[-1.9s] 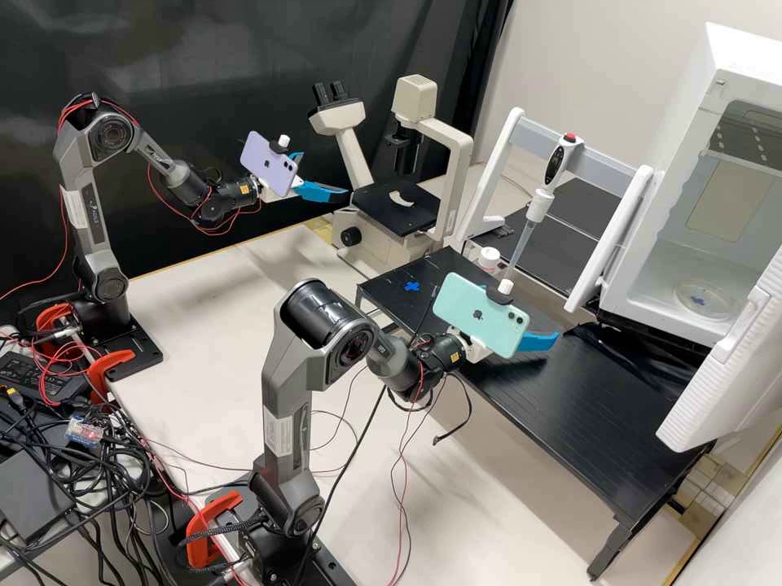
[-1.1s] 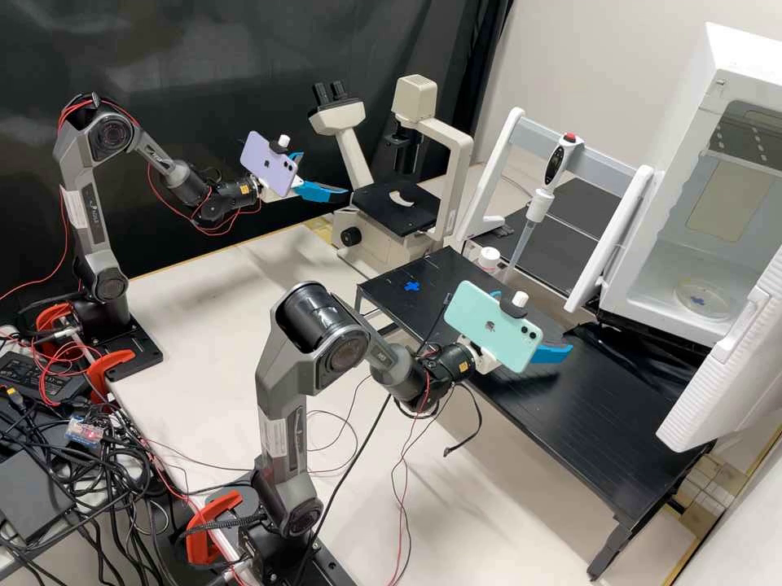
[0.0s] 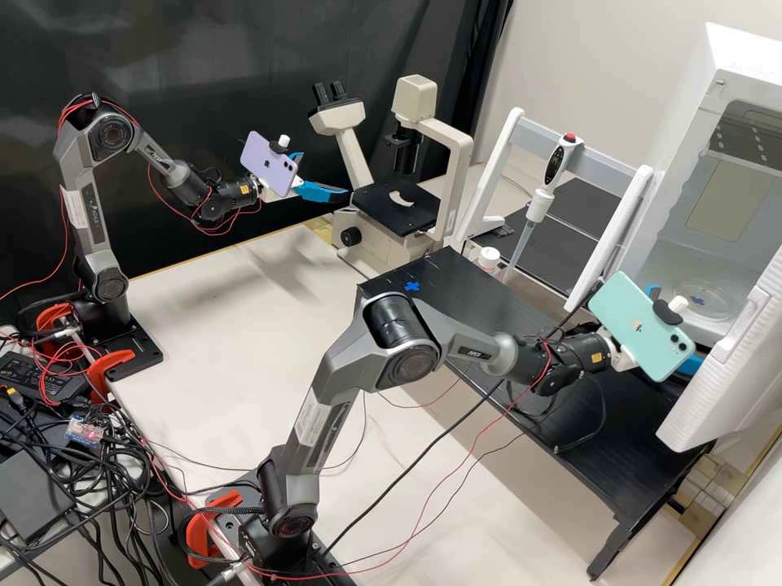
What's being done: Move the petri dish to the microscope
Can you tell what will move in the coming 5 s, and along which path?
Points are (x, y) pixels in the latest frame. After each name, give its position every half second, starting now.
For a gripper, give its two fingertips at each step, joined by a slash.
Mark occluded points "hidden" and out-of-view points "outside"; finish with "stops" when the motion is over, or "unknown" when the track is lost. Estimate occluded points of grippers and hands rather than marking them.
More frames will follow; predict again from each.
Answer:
clear petri dish: (704, 300) (704, 300) (704, 300) (704, 300) (704, 300) (704, 300) (704, 300) (705, 300) (703, 300) (688, 301) (629, 289)
robot's right gripper: (723, 365)/(665, 295) (730, 331)/(671, 271) (736, 333)/(674, 280) (740, 327)/(675, 277) (732, 321)/(668, 270) (723, 312)/(676, 278) (726, 315)/(680, 281) (724, 321)/(678, 286) (723, 326)/(677, 291) (722, 330)/(675, 292) (694, 322)/(644, 283)

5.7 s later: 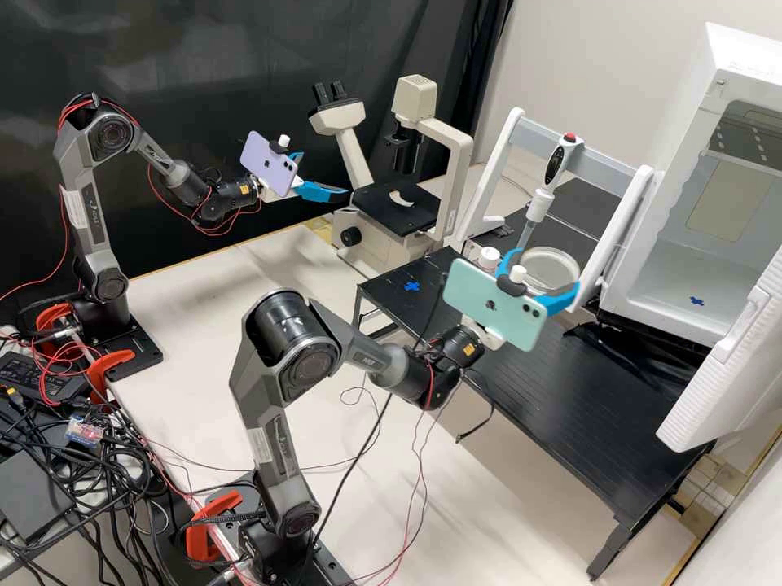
clear petri dish: (545, 271) (453, 225) (407, 210) (391, 203) (388, 195) (394, 193) stops
robot's right gripper: (577, 292)/(526, 259) (483, 234)/(430, 218) (434, 214)/(383, 207) (421, 209)/(373, 204) (411, 206)/(365, 202) (411, 199)/(366, 193) (430, 212)/(385, 202) (431, 214)/(370, 202) (421, 211)/(358, 201) (417, 206)/(349, 197) (446, 211)/(369, 199)

